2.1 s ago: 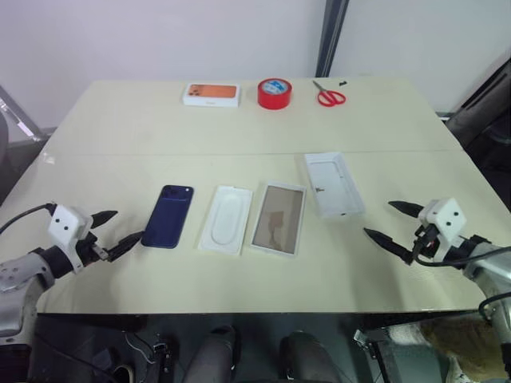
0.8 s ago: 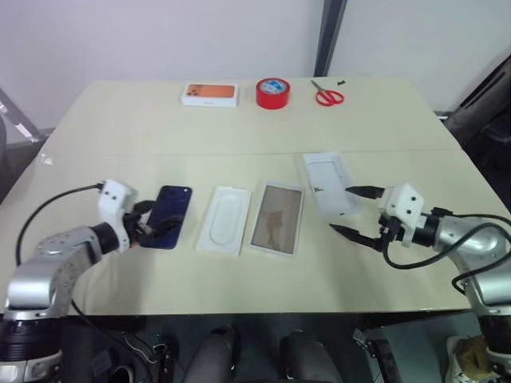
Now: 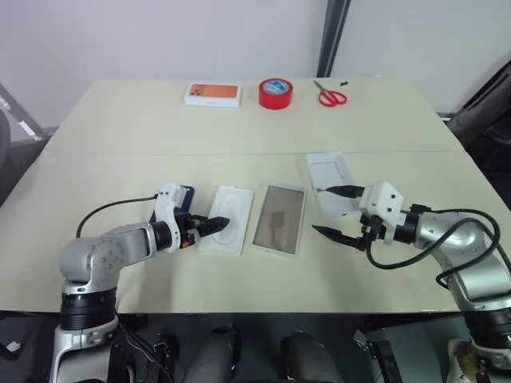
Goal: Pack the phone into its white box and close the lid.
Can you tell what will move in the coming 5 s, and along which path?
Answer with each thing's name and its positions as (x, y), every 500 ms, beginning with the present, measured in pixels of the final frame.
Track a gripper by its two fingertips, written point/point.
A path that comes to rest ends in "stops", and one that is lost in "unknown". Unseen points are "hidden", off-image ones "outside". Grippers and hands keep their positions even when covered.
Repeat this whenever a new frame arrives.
white moulded insert tray: (226, 219) (234, 223) (228, 197) (232, 195) (240, 195) (246, 204) (249, 210) (250, 210) stops
white box base with brown interior: (279, 219) (279, 219) (279, 219) (273, 216) (261, 215) (256, 213) stops
left gripper: (226, 219)/(230, 221) (220, 223)/(223, 226) (214, 199)/(216, 201) (219, 195)/(220, 199) (228, 195)/(230, 198) (236, 200)/(239, 203) (229, 198)/(236, 202) (186, 185)/(207, 197) (173, 193)/(197, 203) (147, 198)/(165, 199) (155, 219)/(162, 216)
right gripper: (325, 189)/(311, 226) (323, 189)/(309, 226) (276, 229)/(269, 266) (268, 247)/(266, 253) (271, 232)/(267, 244) (284, 212)/(277, 232) (278, 192)/(271, 213) (242, 205)/(241, 207) (248, 209)/(247, 211) (222, 193)/(219, 195) (192, 213)/(190, 216)

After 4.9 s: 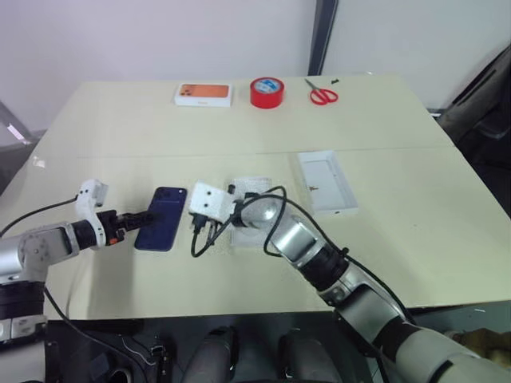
dark blue phone: (161, 219) (173, 219) (181, 215) (184, 208) (186, 206) (191, 201) (192, 199) (200, 196) (218, 202) (236, 211) (255, 218)
white moulded insert tray: (253, 211) (255, 211) (255, 211) (255, 211) (256, 209) (257, 207) (260, 207) (254, 219) stops
white box base with brown interior: (252, 211) (255, 211) (255, 211) (255, 211) (256, 210) (257, 207) (260, 208) (254, 219) stops
left gripper: (152, 219)/(159, 215) (166, 221)/(173, 217) (183, 223)/(190, 219) (185, 225)/(192, 220) (190, 220)/(196, 215) (196, 214)/(200, 209) (196, 212)/(200, 208) (204, 208)/(208, 203) (222, 211)/(226, 207) (240, 216)/(245, 211) (250, 221)/(255, 216)
right gripper: (192, 211)/(190, 215) (192, 218)/(191, 222) (194, 219)/(192, 223) (196, 219)/(195, 223) (224, 224)/(223, 238) (254, 234)/(254, 259) (256, 239)/(255, 243) (248, 252)/(247, 255) (260, 233)/(257, 246) (275, 213)/(268, 236) (284, 200)/(276, 229)

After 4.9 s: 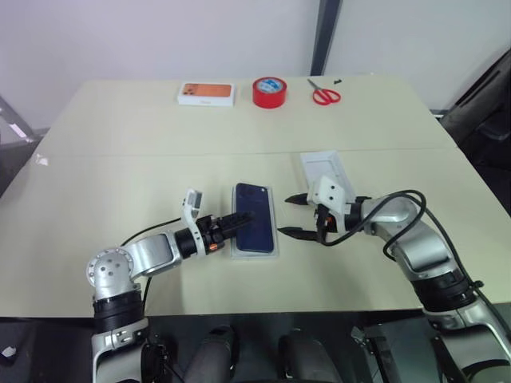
dark blue phone: (255, 218) (254, 218) (254, 222) (254, 222) (263, 219) (295, 220) (296, 222) (296, 223) (295, 223) stops
white box base with brown interior: (255, 223) (255, 223) (255, 223) (255, 223) (263, 220) (295, 221) (297, 223) (297, 223) (296, 223) stops
white box lid with blue phone picture: (330, 184) (330, 184) (330, 184) (330, 184) (336, 185) (341, 185) (338, 185) (337, 184) (337, 183) (336, 183) (313, 164)
left gripper: (250, 220)/(255, 215) (248, 224)/(253, 220) (242, 230)/(248, 227) (211, 210)/(213, 211) (235, 222)/(237, 223) (271, 225)/(273, 227) (267, 222)/(270, 224) (250, 207)/(253, 210) (241, 196)/(251, 209) (235, 190)/(249, 211) (230, 182)/(245, 202)
right gripper: (284, 200)/(277, 229) (281, 200)/(274, 228) (279, 199)/(271, 227) (281, 206)/(279, 210) (285, 212)/(283, 215) (316, 216)/(315, 219) (320, 219)/(319, 222) (328, 212)/(325, 218) (326, 205)/(320, 213) (323, 201)/(318, 208) (305, 183)/(300, 185)

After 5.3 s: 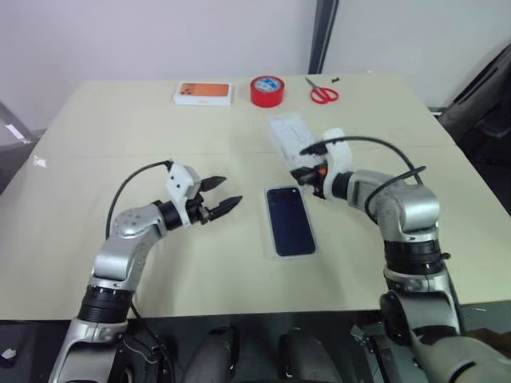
white box lid with blue phone picture: (299, 152) (255, 173) (244, 192) (248, 197) (265, 206) (282, 214) (286, 224) (287, 226) (295, 223) (301, 220) (302, 220)
left gripper: (227, 178)/(243, 196) (210, 169)/(228, 184) (211, 171)/(229, 186) (223, 179)/(238, 191) (245, 190)/(255, 197) (268, 201)/(272, 203) (265, 214)/(268, 216) (247, 232)/(250, 233) (267, 226)/(269, 228) (272, 216)/(274, 218) (272, 210)/(274, 212)
right gripper: (294, 172)/(290, 172) (259, 195)/(254, 192) (251, 214)/(245, 210) (255, 213)/(249, 209) (274, 211)/(269, 208) (293, 209)/(290, 207) (312, 201)/(309, 202) (311, 209)/(309, 211) (316, 215)/(315, 218) (321, 208)/(320, 211) (323, 208)/(321, 210)

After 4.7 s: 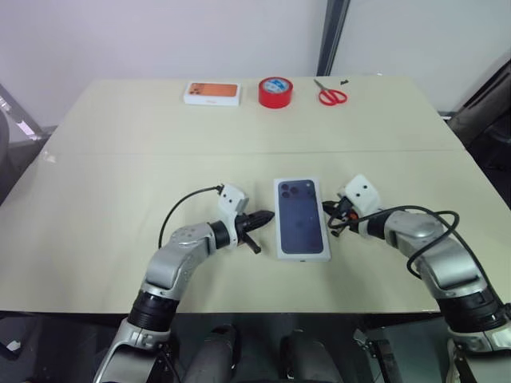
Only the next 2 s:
left gripper: (272, 212)/(275, 215) (272, 209)/(274, 211) (287, 201)/(290, 203) (271, 201)/(281, 210) (200, 190)/(219, 209)
right gripper: (322, 203)/(320, 206) (324, 211)/(322, 213) (312, 226)/(310, 228) (313, 211)/(307, 219) (342, 193)/(323, 218)

